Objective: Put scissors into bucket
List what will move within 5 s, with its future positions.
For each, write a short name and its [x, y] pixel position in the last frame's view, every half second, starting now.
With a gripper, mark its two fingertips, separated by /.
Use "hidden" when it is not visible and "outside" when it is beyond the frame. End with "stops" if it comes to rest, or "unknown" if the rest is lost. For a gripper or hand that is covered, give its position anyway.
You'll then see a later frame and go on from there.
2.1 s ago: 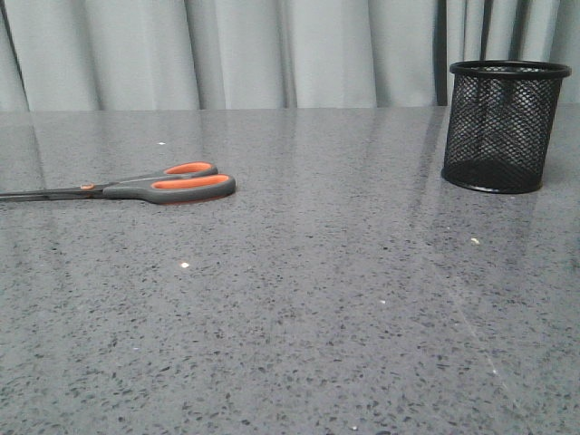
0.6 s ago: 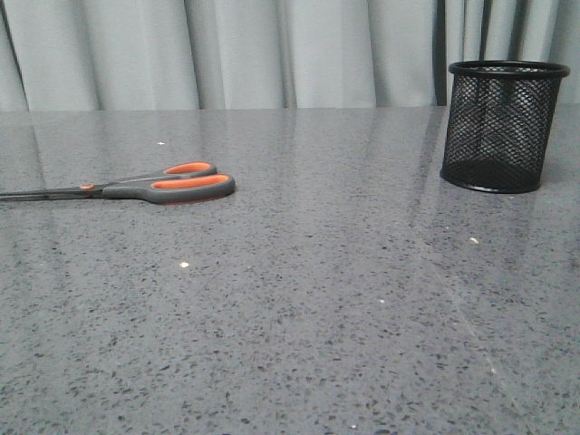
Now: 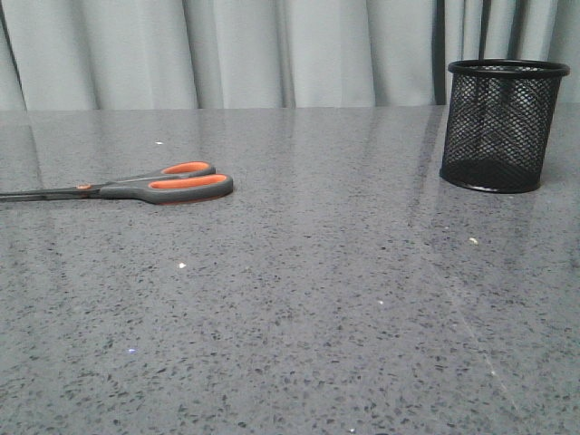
gray and orange scissors: [136, 187] [136, 187] [136, 187] [136, 187] [136, 187] [136, 187] [136, 187] [136, 187] [136, 189] [136, 186] [144, 103]
robot's left gripper: outside outside outside outside [82, 113]/[63, 136] [103, 165]/[77, 191] [105, 160]/[86, 186] [109, 175]/[93, 197] [106, 185]/[93, 204] [108, 191]/[101, 200] [106, 121]/[103, 130]

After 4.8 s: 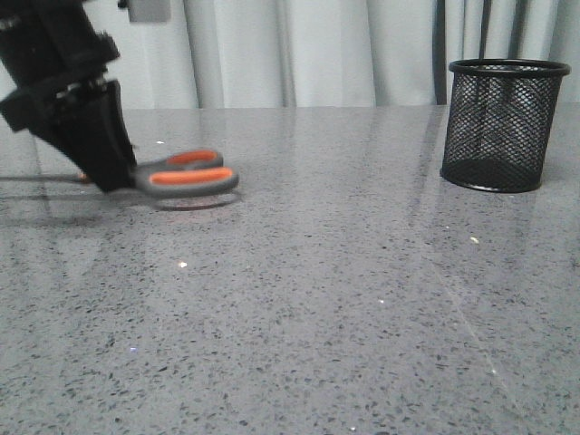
gray and orange scissors: [138, 177] [150, 32] hidden hidden hidden hidden hidden [529, 2] [537, 22] [541, 45] [539, 62]
robot's left gripper: [106, 176]/[100, 184] outside/[127, 2] outside outside outside outside stops
robot's right gripper: outside outside outside outside outside outside outside outside outside [566, 9]/[575, 11] [554, 7]/outside

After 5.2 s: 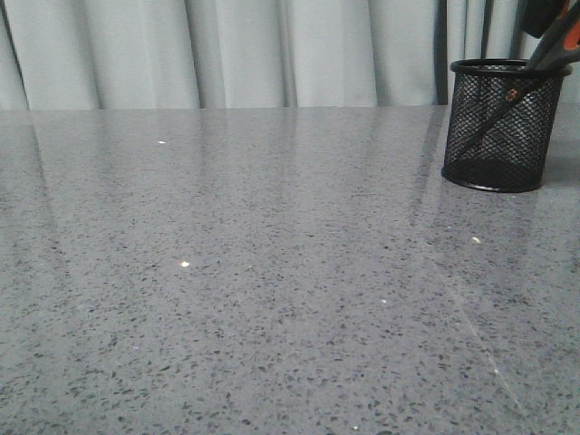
robot's right gripper: [551, 4]/outside outside outside stops

